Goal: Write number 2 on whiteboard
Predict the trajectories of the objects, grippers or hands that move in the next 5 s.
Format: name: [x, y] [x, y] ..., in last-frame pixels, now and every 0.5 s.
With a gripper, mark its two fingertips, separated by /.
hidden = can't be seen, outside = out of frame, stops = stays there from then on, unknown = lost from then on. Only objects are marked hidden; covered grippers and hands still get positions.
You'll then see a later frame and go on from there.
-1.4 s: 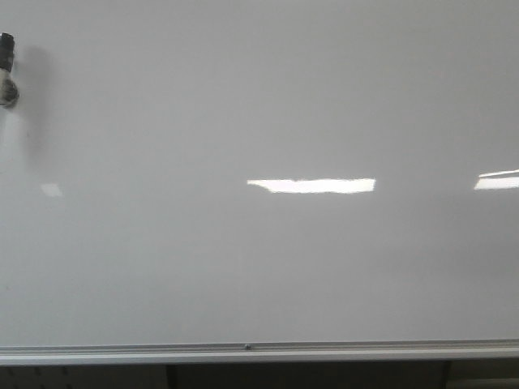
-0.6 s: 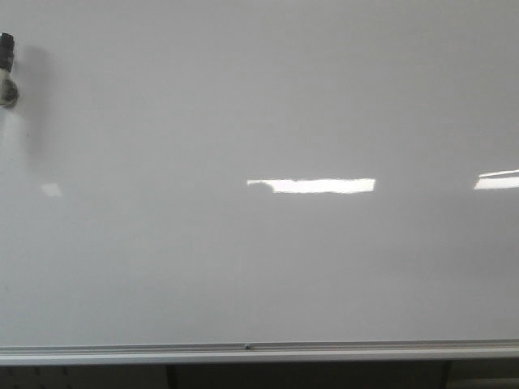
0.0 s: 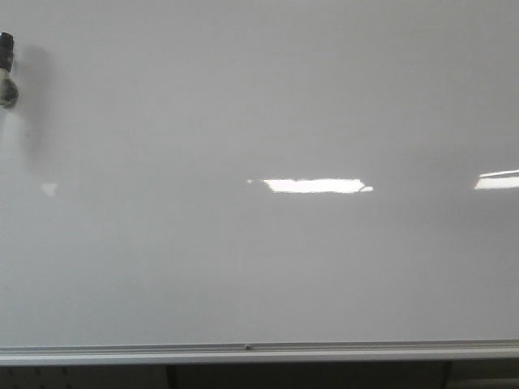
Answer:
black and white marker with taped magnet: [3, 86] [3, 86] [3, 86] [3, 86] [3, 86] [3, 86] [3, 86] [3, 86] [3, 77] [3, 64] [25, 36]

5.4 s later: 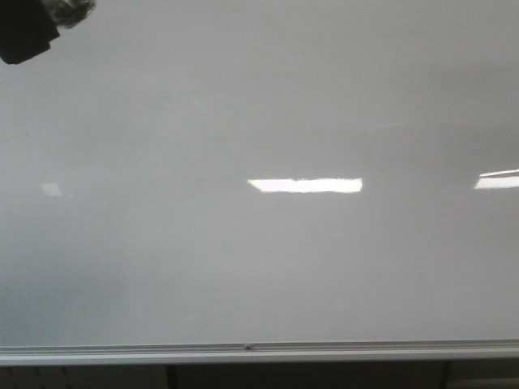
black and white marker with taped magnet: [58, 3] [100, 18] [141, 32] [192, 36] [258, 23] [324, 11] [415, 7] [494, 15] [434, 44] [400, 64] [408, 101]
left gripper: [28, 55]/[44, 39] [70, 74]/[86, 57] [111, 94]/[129, 75] [127, 95]/[144, 75] [102, 70]/[120, 48] [78, 44]/[96, 21] outside outside outside outside outside
right gripper: outside outside outside [268, 19]/[235, 15] outside outside outside outside [467, 60]/[457, 40] [425, 75]/[415, 45] [435, 119]/[423, 90]

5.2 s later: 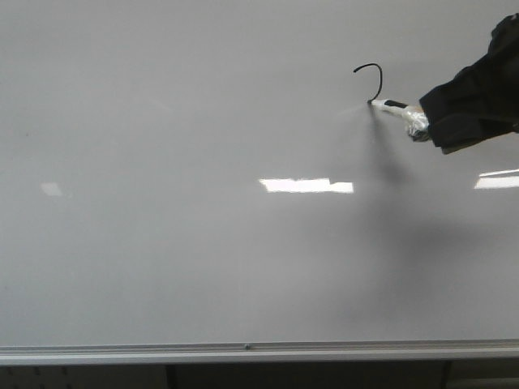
black and white marker with taped magnet: [412, 117] [421, 114] [464, 88] [455, 86] [410, 51] [406, 50] [326, 40] [203, 21] hidden [2, 50] [10, 65]
left gripper: outside outside outside outside [323, 97]/[360, 59] [322, 100]/[352, 68] [259, 77]/[272, 56] [164, 45]/[149, 36] outside [1, 88]/[4, 70] [10, 97]/[19, 79]
right gripper: [440, 138]/[427, 109] [450, 140]/[439, 105] [493, 117]/[490, 70] outside [504, 86]/[509, 22] [500, 82]/[503, 19] [495, 79]/[495, 19] outside outside outside outside

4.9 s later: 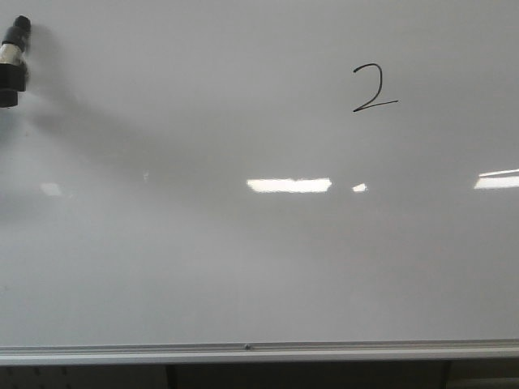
black and white marker with taped magnet: [10, 63] [9, 73] stops

